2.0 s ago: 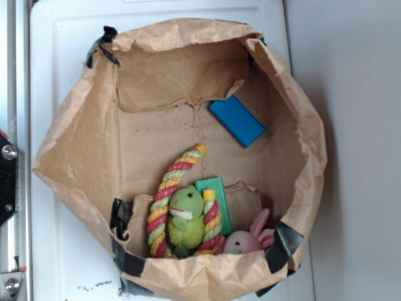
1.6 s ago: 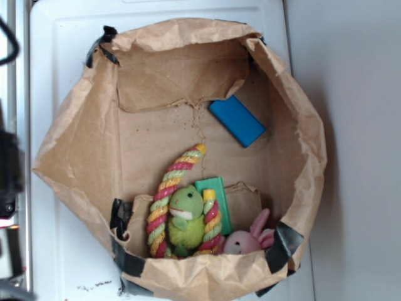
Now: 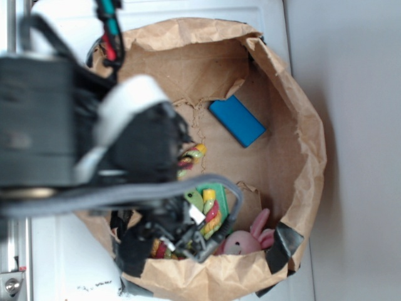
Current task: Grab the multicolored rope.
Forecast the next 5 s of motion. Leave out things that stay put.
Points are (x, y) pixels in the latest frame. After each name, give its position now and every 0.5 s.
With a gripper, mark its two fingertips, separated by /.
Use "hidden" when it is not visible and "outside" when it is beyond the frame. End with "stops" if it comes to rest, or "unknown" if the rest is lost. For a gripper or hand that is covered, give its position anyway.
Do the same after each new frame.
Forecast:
black robot gripper: (157, 210)/(107, 176) (171, 198)/(123, 164) (185, 187)/(140, 152) (191, 182)/(147, 147) (191, 182)/(147, 147) (193, 178)/(151, 144) (202, 182)/(162, 150) (195, 182)/(157, 153) (203, 175)/(166, 146) (211, 169)/(176, 140) (214, 167)/(179, 140)

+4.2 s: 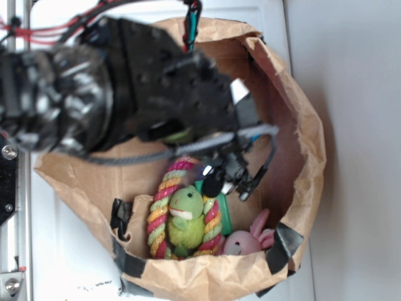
green plush frog: (186, 221) (186, 221) (186, 221) (186, 222) (184, 225) (182, 228) stops
green rectangular block: (214, 207) (214, 207) (214, 207) (214, 207) (210, 209) (205, 211) stops
black robot gripper: (207, 171)/(171, 143) (213, 168)/(178, 140) (214, 167)/(179, 141) (208, 165)/(174, 140) (194, 168)/(160, 142) (181, 172)/(148, 145) (177, 174)/(143, 146) (179, 173)/(146, 147) (182, 173)/(149, 148) (178, 173)/(150, 152) (171, 171)/(154, 157)

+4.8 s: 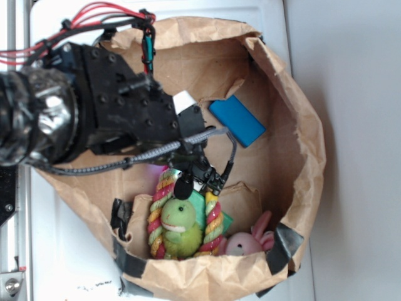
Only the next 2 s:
multicolored twisted rope: (181, 211) (179, 211) (179, 210) (176, 206) (156, 203)
green plush frog: (182, 230) (182, 230) (182, 230) (179, 218) (164, 205)
black robot gripper: (175, 173)/(150, 155) (167, 168)/(157, 159) (170, 167)/(159, 159) (172, 156)/(159, 149) (160, 149)/(145, 141)

